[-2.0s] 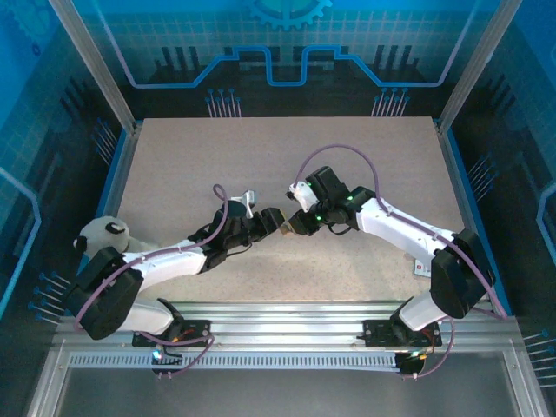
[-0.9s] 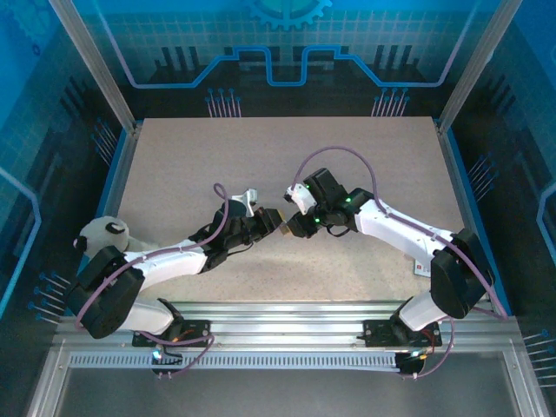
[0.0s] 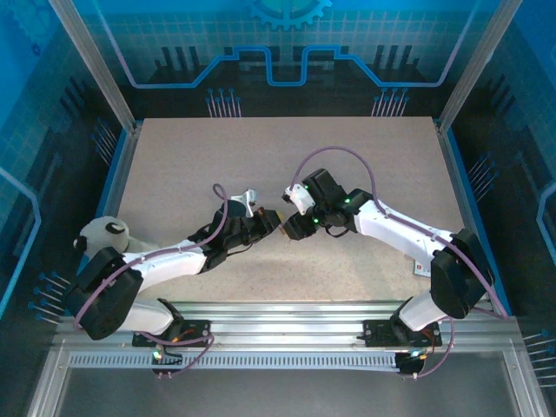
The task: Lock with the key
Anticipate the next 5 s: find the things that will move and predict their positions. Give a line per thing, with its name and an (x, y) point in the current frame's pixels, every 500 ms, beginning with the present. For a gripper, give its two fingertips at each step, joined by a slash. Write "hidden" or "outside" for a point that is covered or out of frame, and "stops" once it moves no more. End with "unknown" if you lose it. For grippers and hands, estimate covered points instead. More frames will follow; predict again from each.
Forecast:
blue padlock: (283, 224) (283, 226) (282, 226) (281, 227) (281, 227) (280, 228) (279, 228) (278, 230) (276, 233) (273, 235) (272, 235)
silver keys on ring: hidden hidden hidden hidden hidden (286, 236) (285, 237) (284, 239) (282, 243) (280, 245) (279, 247)
robot's left gripper: (281, 217)/(281, 217) (279, 217)/(279, 217) (278, 219)/(278, 219) (278, 218)/(278, 218) (279, 218)/(279, 218) (278, 218)/(278, 218) (277, 218)/(277, 218) (277, 218)/(277, 218) (273, 220)/(273, 220) stops
robot's right gripper: (287, 230)/(296, 222) (285, 235)/(296, 225) (283, 232)/(290, 226) (283, 234)/(289, 229) (284, 234)/(288, 231) (285, 233)/(286, 232) (285, 233)/(285, 233) (284, 235)/(284, 235) (280, 238)/(280, 238) stops

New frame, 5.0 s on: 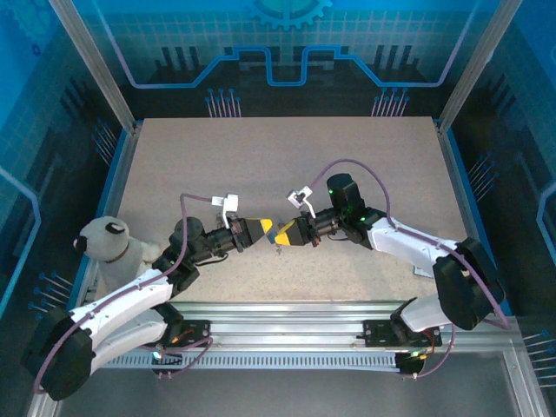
blue padlock: (272, 235) (271, 234) (270, 231) (270, 226) (270, 221) (270, 219) stops
silver keys on ring: (279, 247) (278, 244) (278, 241) (278, 234) (279, 228) (280, 225) stops
robot's left gripper: (270, 221)/(270, 221) (269, 219)/(269, 219) (269, 217)/(269, 217) (269, 213)/(269, 213) (268, 209)/(268, 209) stops
robot's right gripper: (278, 239)/(278, 239) (277, 237)/(277, 237) (276, 234)/(276, 234) (277, 226)/(277, 226) (277, 220)/(277, 220) (277, 218)/(277, 218) stops

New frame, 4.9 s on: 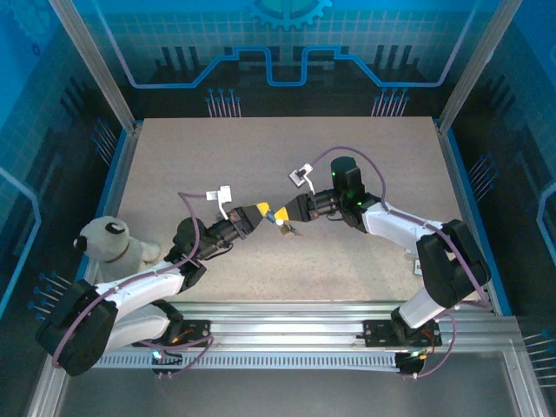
blue padlock: (270, 216) (270, 216) (270, 215) (272, 218) (281, 228) (286, 217) (299, 201) (312, 198) (317, 199) stops
silver keys on ring: (280, 222) (280, 222) (279, 221) (281, 225) (289, 239) (294, 225) (307, 209) (320, 206) (325, 206) stops
robot's left gripper: (268, 206)/(268, 206) (268, 206)/(268, 206) (268, 205)/(268, 205) (268, 204)/(268, 204) (275, 222)/(275, 222) (281, 207)/(281, 207) (295, 192)/(295, 192) (307, 191)/(307, 191) (314, 191)/(314, 191) stops
robot's right gripper: (277, 215)/(277, 215) (276, 215)/(276, 215) (276, 213)/(276, 213) (276, 212)/(276, 212) (287, 191)/(290, 191) (325, 189)/(337, 194) (329, 192)/(341, 196) (328, 199)/(338, 202) (325, 200)/(331, 202) stops

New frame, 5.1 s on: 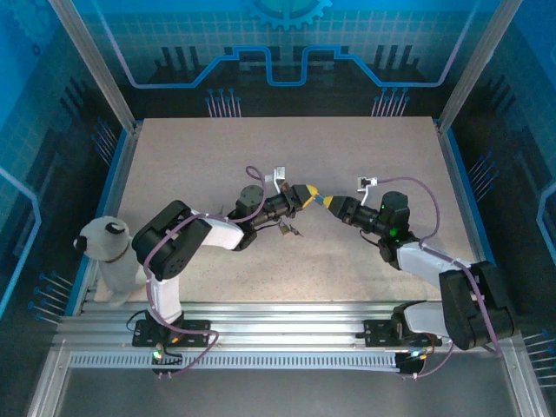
blue padlock: (319, 199) (318, 198) (317, 196) (316, 197) (315, 197) (315, 198) (314, 198) (315, 198) (315, 198) (314, 197) (309, 192)

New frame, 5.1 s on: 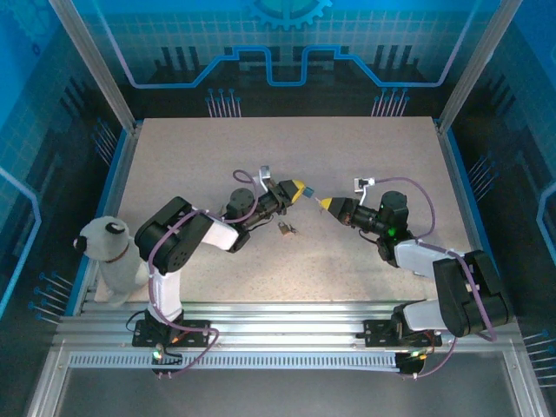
blue padlock: (308, 191) (302, 194) (300, 198) (301, 197) (305, 194) (313, 193) (318, 197) (318, 200) stops
silver keys on ring: (321, 204) (327, 203) (336, 201) (343, 200) (347, 199) stops
robot's left gripper: (302, 184)/(302, 184) (296, 185)/(296, 185) (296, 188)/(296, 188) (295, 188)/(295, 188) (301, 185)/(301, 185) (313, 184)/(313, 184) (315, 193)/(315, 193) (317, 195)/(317, 195) (312, 197)/(316, 197) (308, 190)/(319, 187) (279, 170)/(308, 167)
robot's right gripper: (323, 202)/(323, 202) (328, 201)/(328, 201) (342, 199)/(342, 199) (350, 199)/(350, 199) stops

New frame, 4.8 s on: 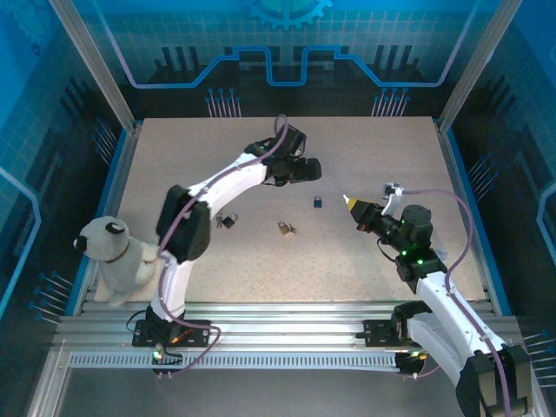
silver keys on ring: (347, 200) (347, 203) (344, 206) (339, 207) (334, 204) (330, 202) (327, 202) stops
robot's left gripper: (292, 179)/(315, 175) (251, 193)/(281, 192) (218, 212)/(249, 210) (215, 212)/(246, 209) (211, 212)/(241, 208) stops
robot's right gripper: (351, 200)/(351, 200) (351, 202)/(351, 202) (347, 207)/(347, 207) (342, 208)/(342, 208) (337, 204)/(337, 204) (332, 200)/(332, 200) (329, 198)/(329, 198) (327, 199)/(327, 199) (327, 199)/(327, 199) (326, 199)/(328, 199) (327, 201)/(331, 203)

